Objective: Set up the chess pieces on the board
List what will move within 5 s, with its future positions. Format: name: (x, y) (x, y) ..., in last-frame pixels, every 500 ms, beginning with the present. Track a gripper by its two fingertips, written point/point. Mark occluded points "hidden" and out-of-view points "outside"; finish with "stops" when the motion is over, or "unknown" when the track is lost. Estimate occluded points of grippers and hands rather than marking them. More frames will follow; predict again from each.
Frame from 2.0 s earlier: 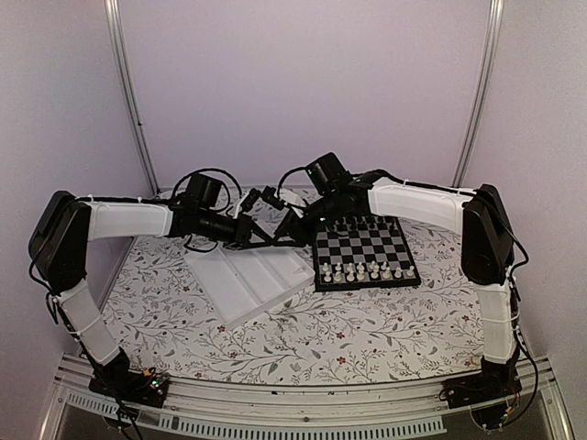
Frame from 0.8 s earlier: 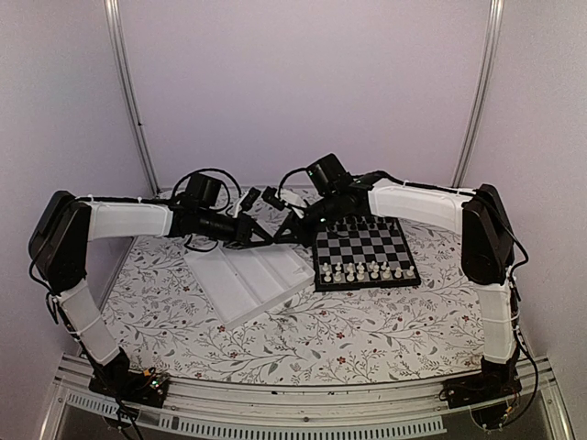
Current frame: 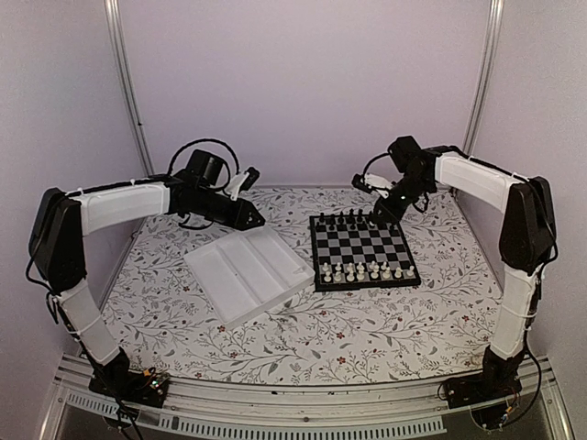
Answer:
white pawn: (299, 270) (299, 270) (299, 270) (299, 270) (299, 270) (299, 270) (299, 270) (299, 270) (299, 270) (295, 257) (303, 255)
robot's left gripper: (258, 222)/(264, 223) (249, 232)/(255, 234) (248, 232)/(254, 234) (248, 234)/(255, 235) (248, 234)/(255, 235) (253, 236)/(260, 238) (279, 261)/(284, 265) (292, 268)/(297, 274) (297, 273)/(298, 274) (289, 265)/(290, 265) (303, 253)/(304, 254)
robot's right gripper: (372, 222)/(372, 221) (397, 250)/(398, 249) (395, 261)/(396, 260) (394, 266)/(394, 264) (392, 264)/(393, 261) (390, 253)/(393, 247) (396, 205)/(404, 196) (388, 207)/(395, 199) (387, 210)/(394, 202) (378, 217)/(383, 209) (334, 247)/(334, 230)

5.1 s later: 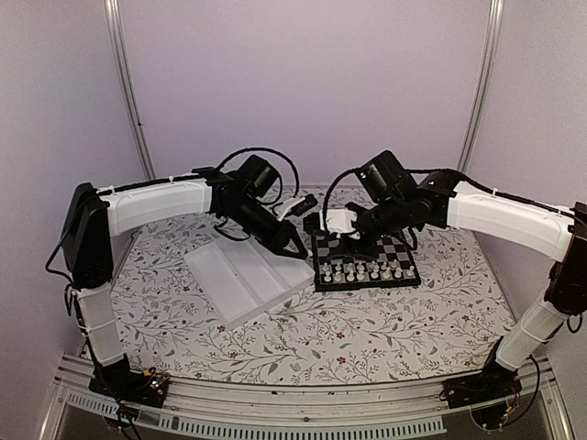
white pawn: (306, 256) hidden hidden (345, 231) (344, 233) (345, 236) (350, 236) hidden hidden hidden (340, 258)
robot's left gripper: (305, 257)/(306, 257) (309, 264)/(309, 264) (309, 267)/(310, 267) (291, 254)/(295, 256) (325, 222)/(330, 232) (341, 221)/(346, 231) (348, 234)/(349, 236) (348, 226)/(349, 227) (340, 243)/(340, 244) (340, 248)/(341, 249) (336, 239)/(343, 247)
robot's right gripper: (328, 258)/(327, 241) (316, 272)/(314, 253) (312, 268)/(311, 263) (322, 263)/(322, 258) (340, 242)/(339, 239) (342, 246)/(341, 242) (344, 244)/(343, 241) (367, 235)/(368, 221) (388, 218)/(394, 205) (389, 217)/(395, 204) (384, 223)/(390, 212)

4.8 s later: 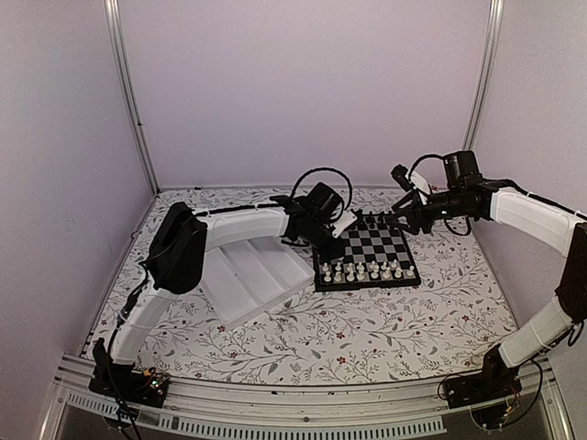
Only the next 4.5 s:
white pawn: (340, 258) (340, 258) (340, 258) (340, 258) (353, 255) (387, 256) (405, 260) stops
robot's left gripper: (337, 248)/(342, 254) (308, 197)/(317, 204) (261, 193)/(275, 201) (264, 192)/(277, 200) (266, 193)/(279, 201) (266, 194)/(279, 201) (266, 194)/(279, 201) (266, 194)/(279, 201) (264, 192)/(278, 200) (229, 167)/(262, 182)
robot's right gripper: (387, 222)/(393, 209) (365, 221)/(370, 213) (340, 256)/(344, 248) (337, 256)/(341, 250) (343, 256)/(344, 255) (400, 245)/(401, 244) (404, 256)/(405, 255) (404, 260)/(406, 258) (406, 250)/(413, 244) (452, 165)/(481, 155)

